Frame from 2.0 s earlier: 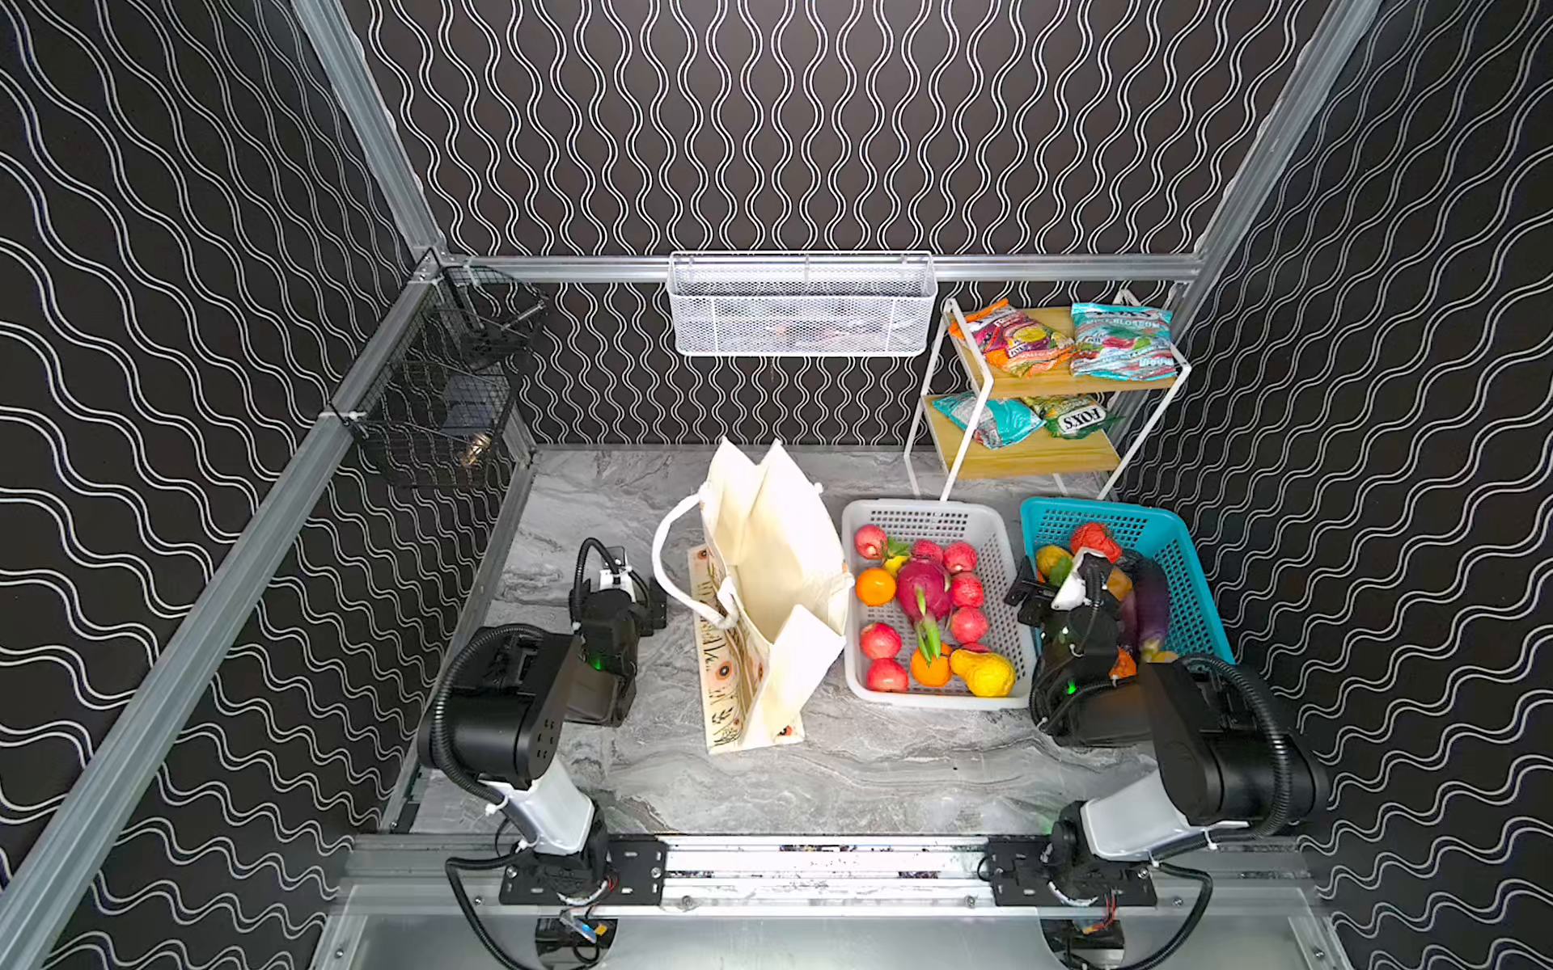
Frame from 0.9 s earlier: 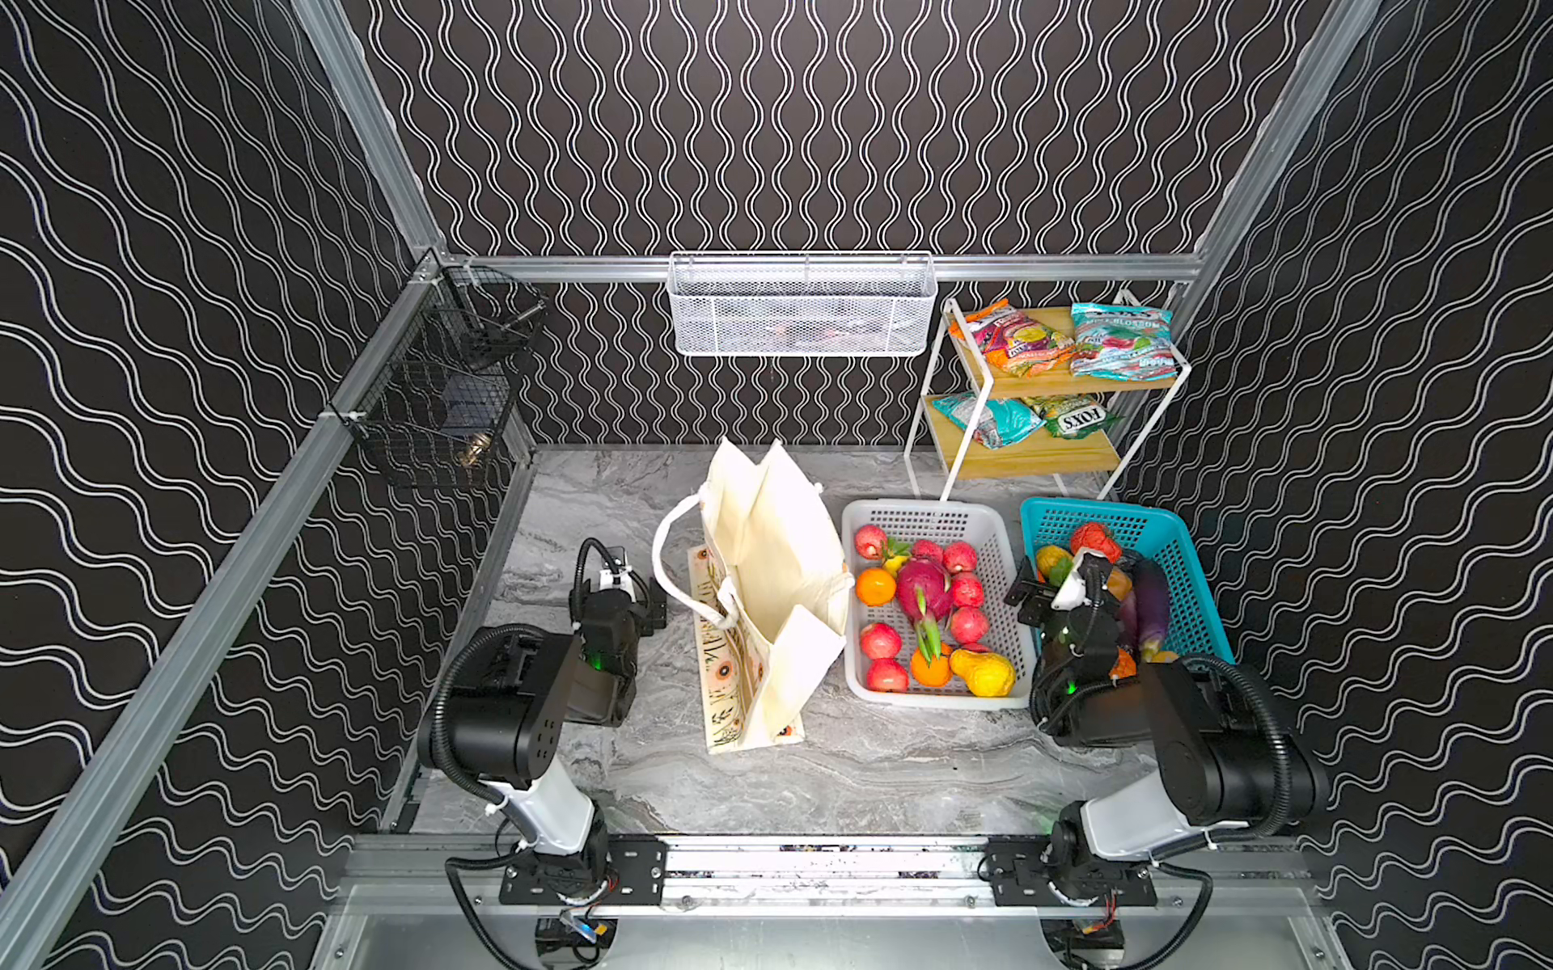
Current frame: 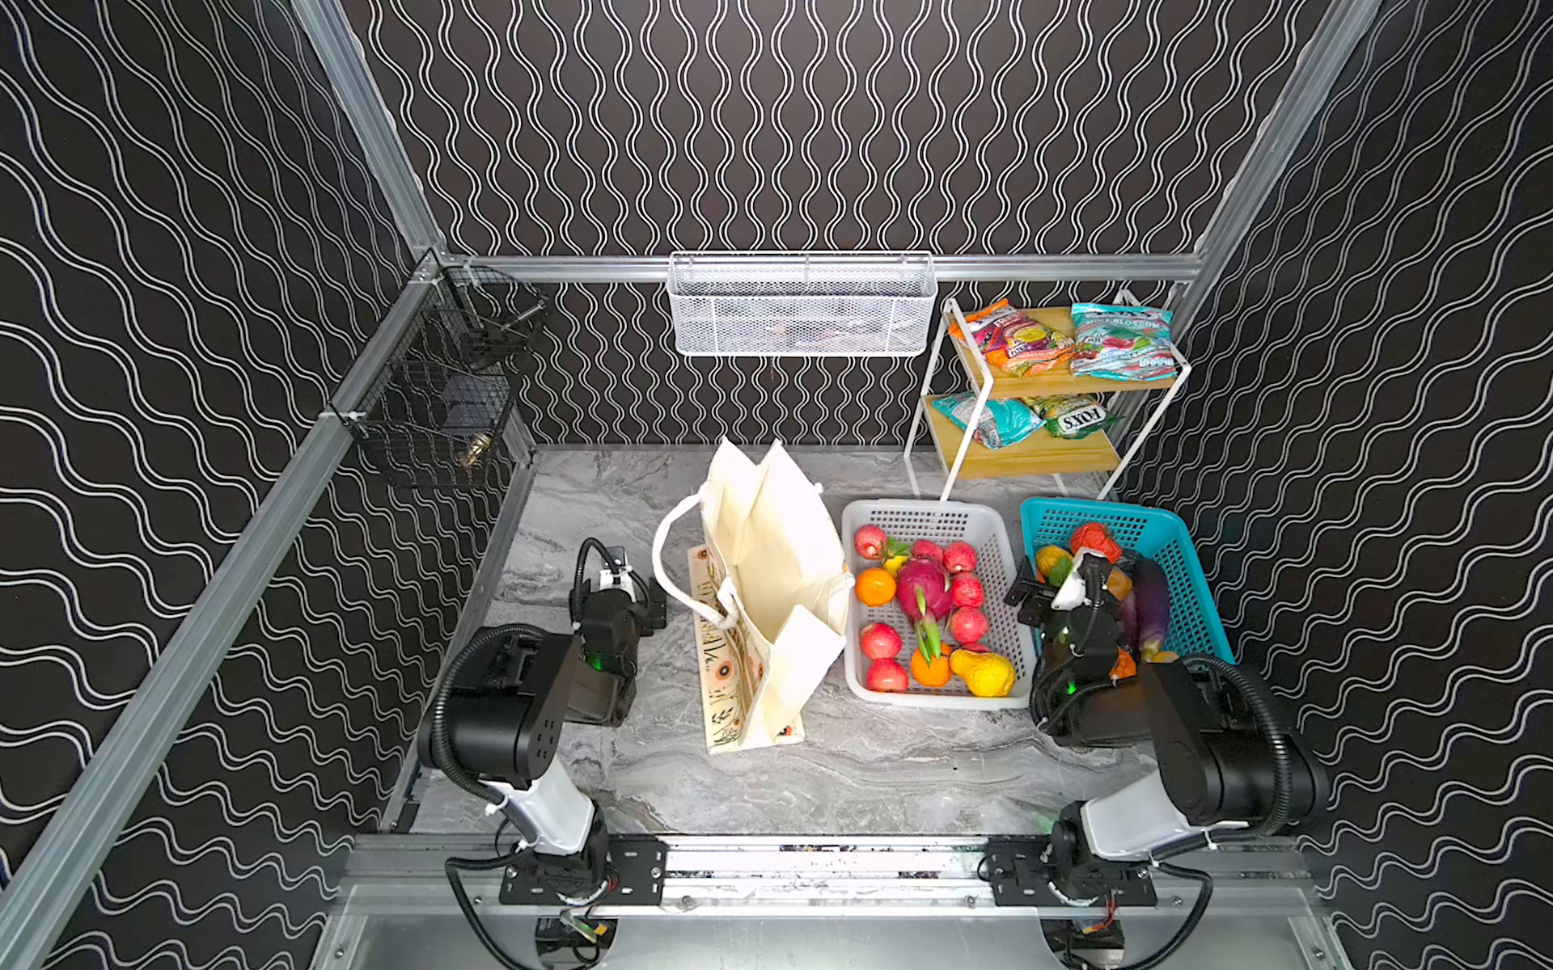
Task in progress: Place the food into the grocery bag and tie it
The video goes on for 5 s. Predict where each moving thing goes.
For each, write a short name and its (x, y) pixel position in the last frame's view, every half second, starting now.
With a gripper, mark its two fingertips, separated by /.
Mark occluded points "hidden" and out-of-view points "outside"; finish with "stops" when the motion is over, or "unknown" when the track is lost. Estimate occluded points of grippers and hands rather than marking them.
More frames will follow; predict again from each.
robot's left gripper: (592, 582)/(650, 581) (585, 548)/(642, 544) (511, 592)/(572, 566) (519, 572)/(577, 550) (622, 546)/(672, 530) (720, 547)/(773, 537) (720, 548)/(731, 546) (682, 570)/(682, 570) (665, 573)/(710, 573) (700, 572)/(704, 572) (643, 565)/(644, 565)
robot's right gripper: (1027, 562)/(1088, 576) (1060, 520)/(1120, 542) (1026, 526)/(1070, 558) (962, 510)/(1007, 532) (890, 511)/(939, 521) (827, 538)/(875, 537) (835, 553)/(835, 553) (859, 561)/(860, 560) (846, 570)/(846, 570) (830, 569)/(830, 569) (868, 555)/(869, 555)

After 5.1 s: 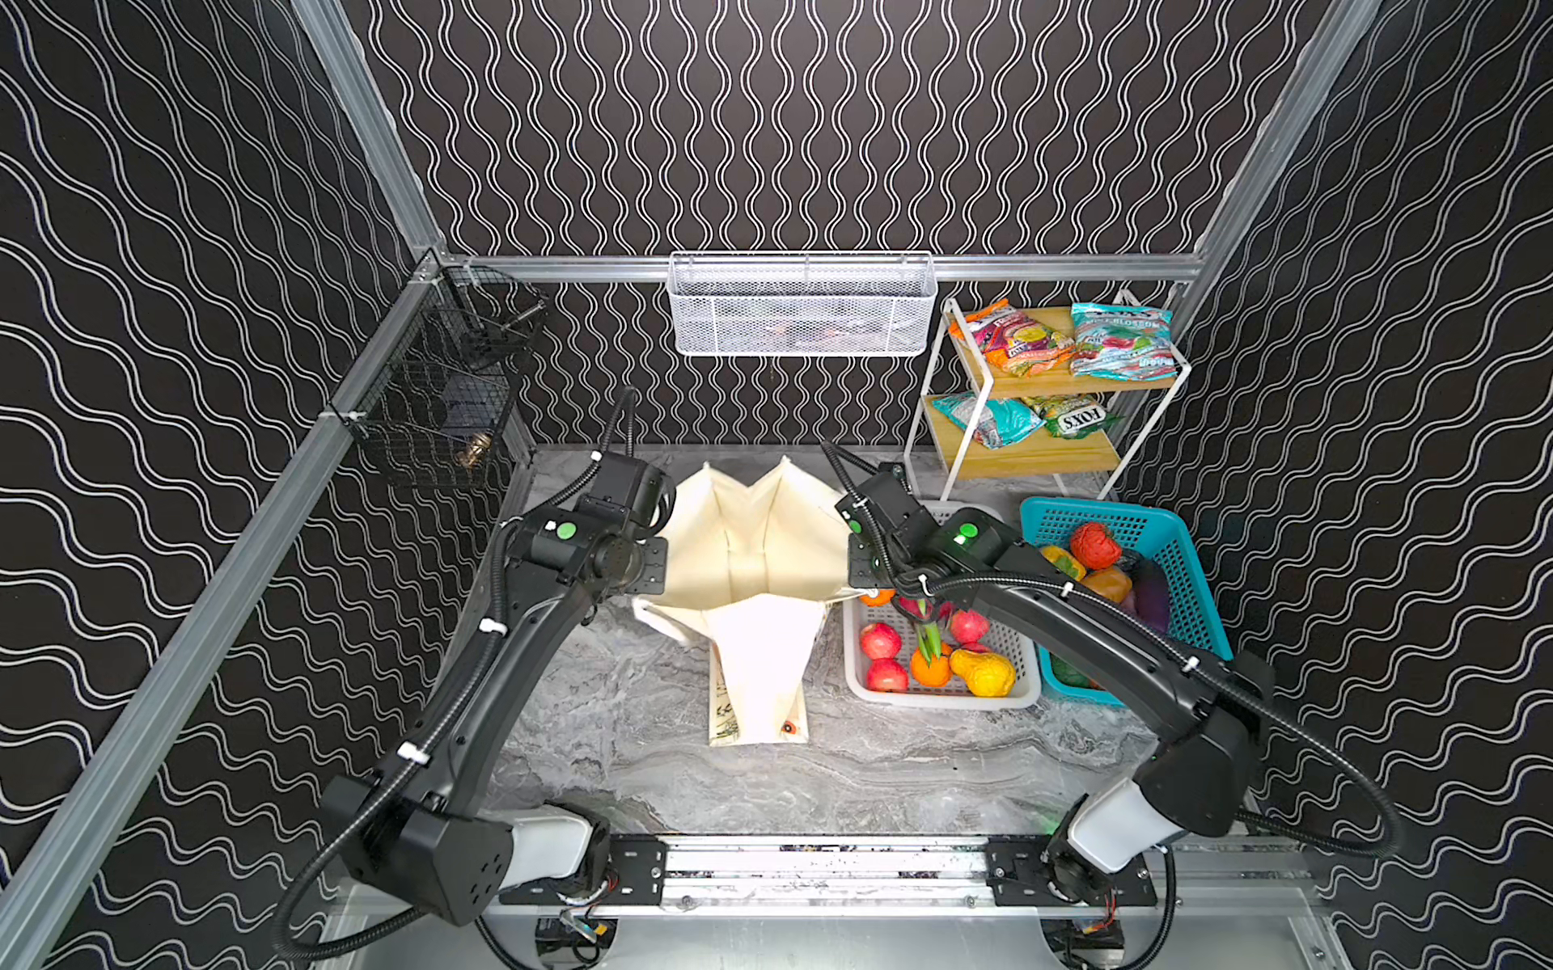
robot's left gripper: (629, 568)/(630, 568) (597, 580)/(598, 580) (639, 581)/(652, 581) (636, 578)/(670, 574) (648, 573)/(657, 572) stops
robot's right gripper: (874, 555)/(875, 555) (899, 555)/(900, 555) (876, 562)/(878, 561) (845, 564)/(870, 563) (844, 552)/(884, 551) (905, 520)/(954, 529) (939, 562)/(1004, 579) (923, 580)/(985, 589) (911, 568)/(971, 583) (905, 570)/(962, 589) (897, 572)/(953, 590)

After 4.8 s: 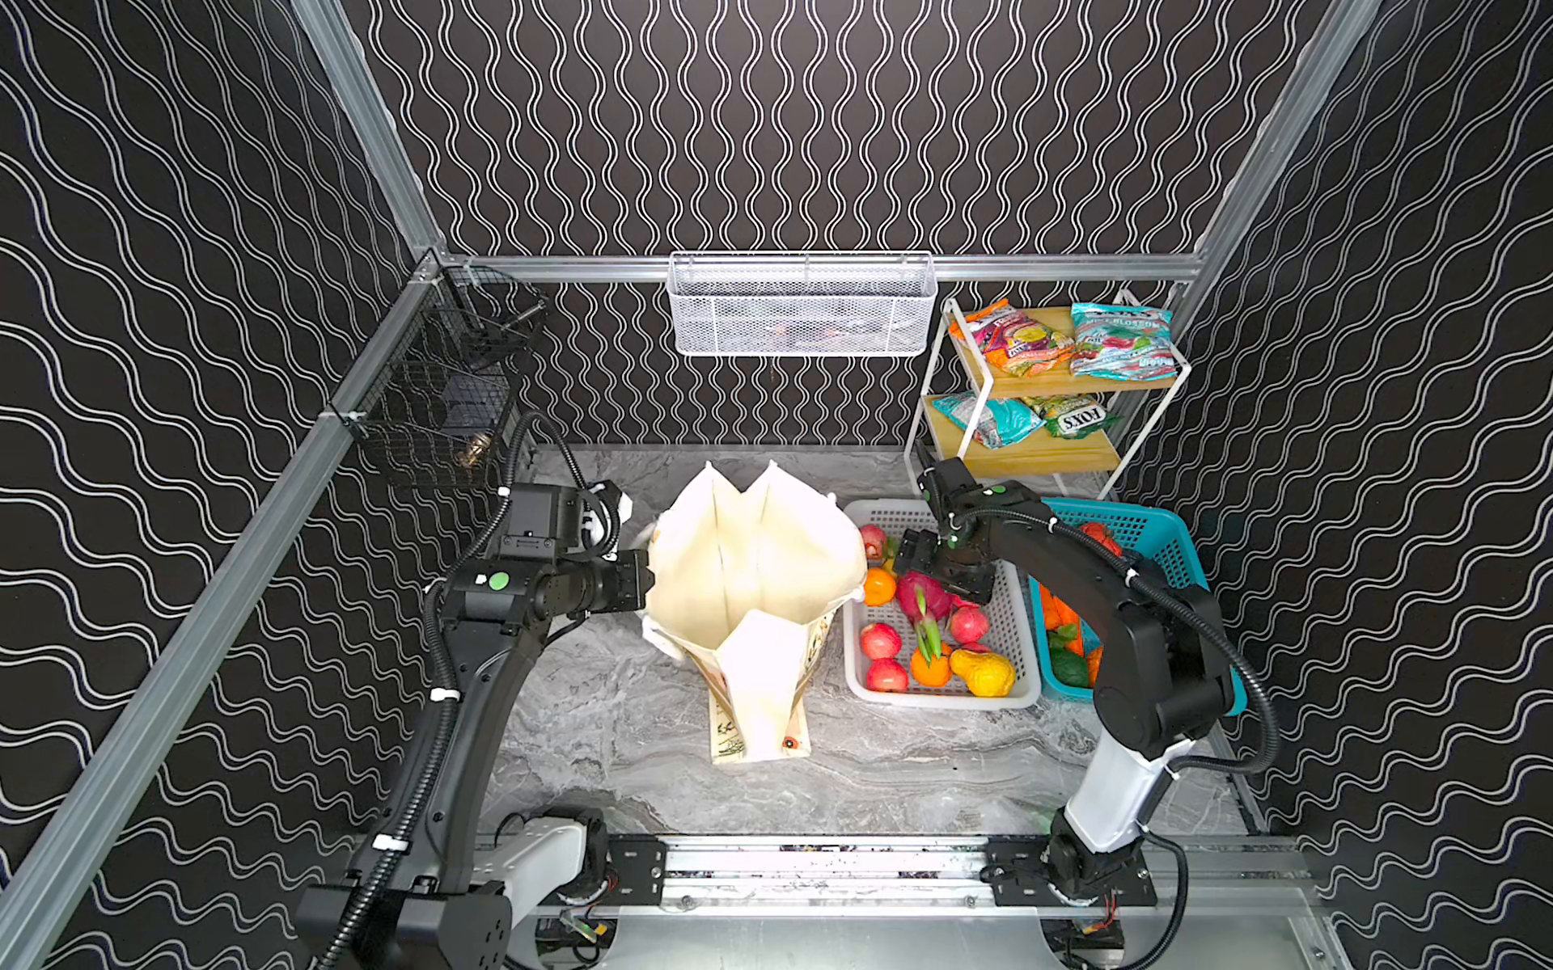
pink dragon fruit with green tips: (922, 599) (922, 599) (925, 604) (942, 592) (951, 594) (954, 598) (957, 591) (919, 537) (820, 523) (765, 536) (748, 565)
red apple: (966, 589) (966, 589) (971, 594) (961, 609) (951, 614) (944, 612) (945, 613) (948, 612) (949, 611) (949, 611) hidden
robot's right gripper: (902, 575)/(959, 593) (896, 577)/(952, 593) (903, 583)/(950, 595) (917, 558)/(962, 571) (931, 560)/(977, 572) (931, 574)/(986, 585) (933, 580)/(983, 591) (902, 506)/(956, 517) (767, 492)/(821, 491) (730, 518)/(781, 512) (716, 594)/(763, 577)

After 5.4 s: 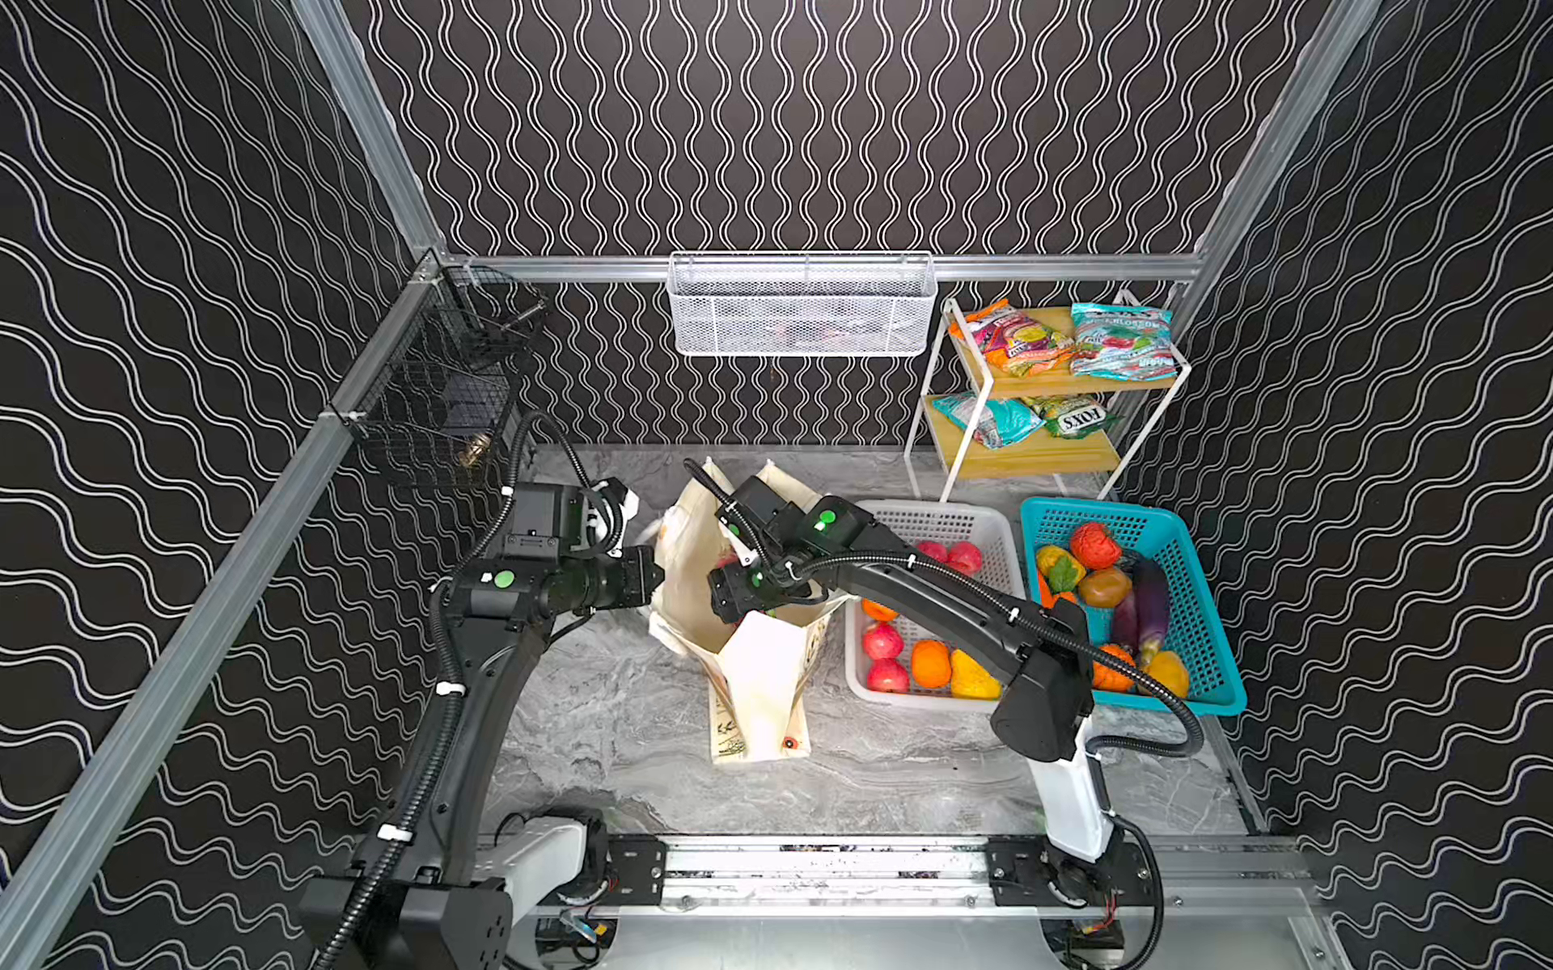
pink dragon fruit with green tips: (738, 594) (742, 613) (745, 628) hidden hidden hidden (752, 623) stops
robot's right gripper: (716, 610)/(761, 592) (719, 637)/(763, 617) (732, 653)/(776, 636) (734, 657)/(780, 643) (735, 656)/(786, 640) (732, 645)/(787, 629) (716, 598)/(774, 584) (726, 537)/(792, 525) (730, 552)/(796, 540) (766, 531)/(832, 527) (937, 505)/(1000, 528)

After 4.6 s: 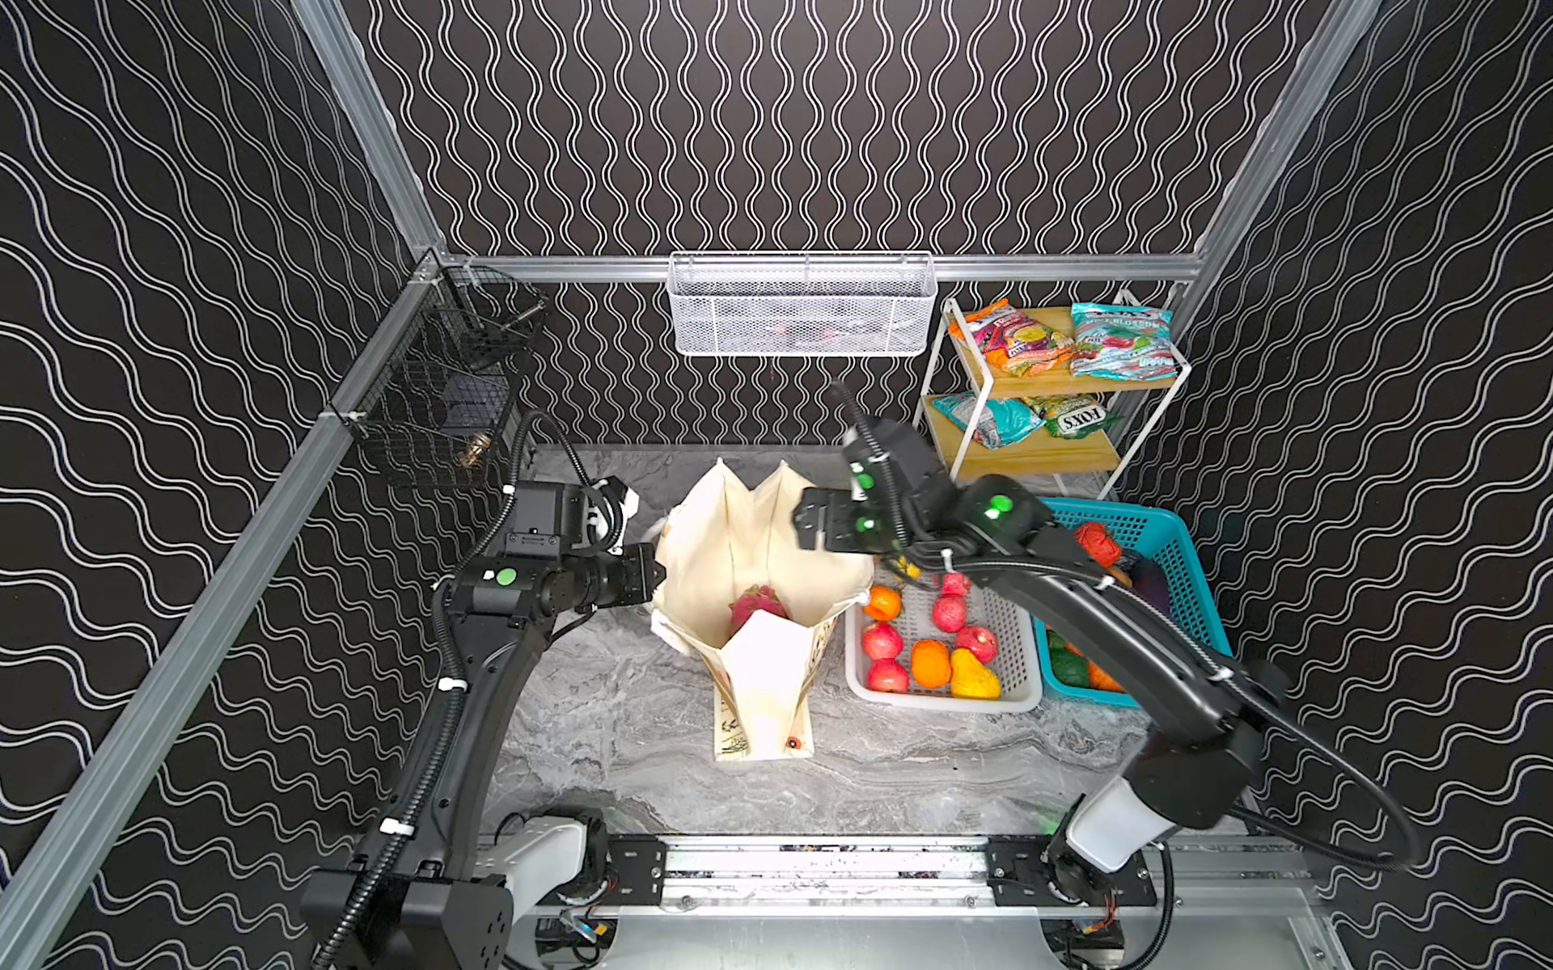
small orange pineapple with green leaves: (886, 594) (886, 594) (886, 594) (886, 594) (886, 594) (886, 594) (886, 594) (884, 597) (885, 599) (890, 587) (905, 550)
robot's right gripper: (796, 518)/(861, 519) (949, 513)/(1011, 538) (934, 550)/(991, 579) (900, 569)/(946, 598) (885, 569)/(922, 601) (874, 578)/(910, 612) (869, 584)/(904, 618) (862, 590)/(895, 622) (862, 595)/(890, 621) (868, 584)/(892, 608) (889, 544)/(914, 569)

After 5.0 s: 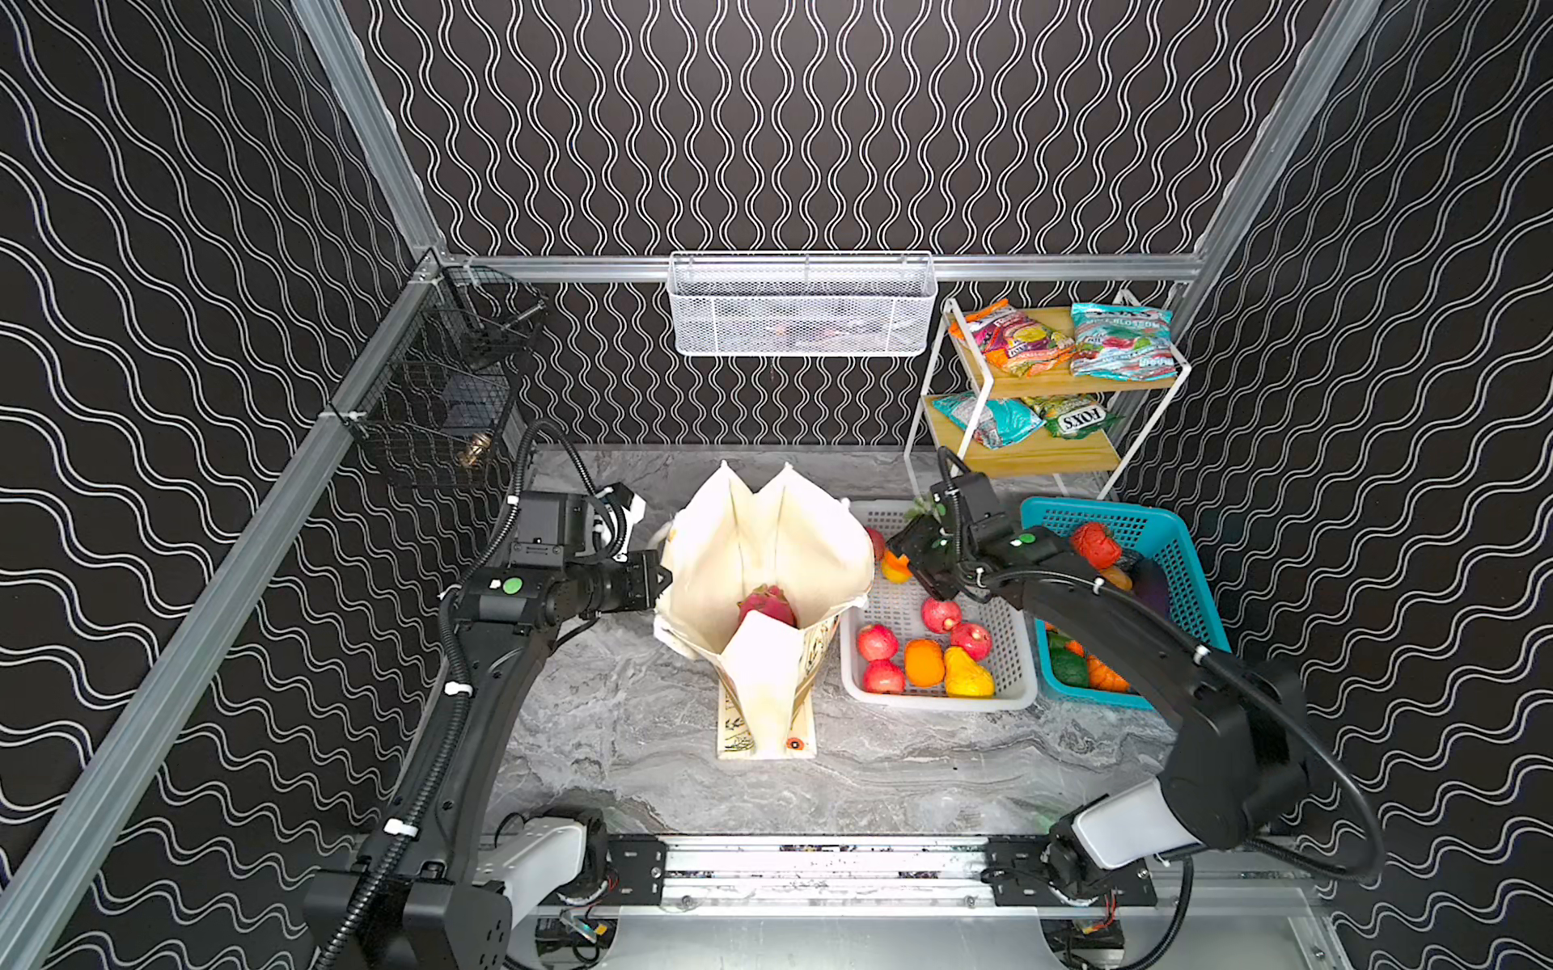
small orange pineapple with green leaves: (905, 550) (941, 478) (819, 488) (736, 509) (723, 542) (725, 557) (728, 573) (727, 587) (730, 590) (744, 595) (746, 602)
robot's right gripper: (888, 545)/(914, 569) (915, 484)/(942, 508) (778, 489)/(813, 496) (721, 541)/(758, 538) (720, 577)/(756, 570) (724, 592)/(759, 583) (727, 607)/(761, 597) (725, 618)/(758, 609) (719, 612)/(752, 604) (752, 622)/(785, 608) (759, 631)/(789, 613)

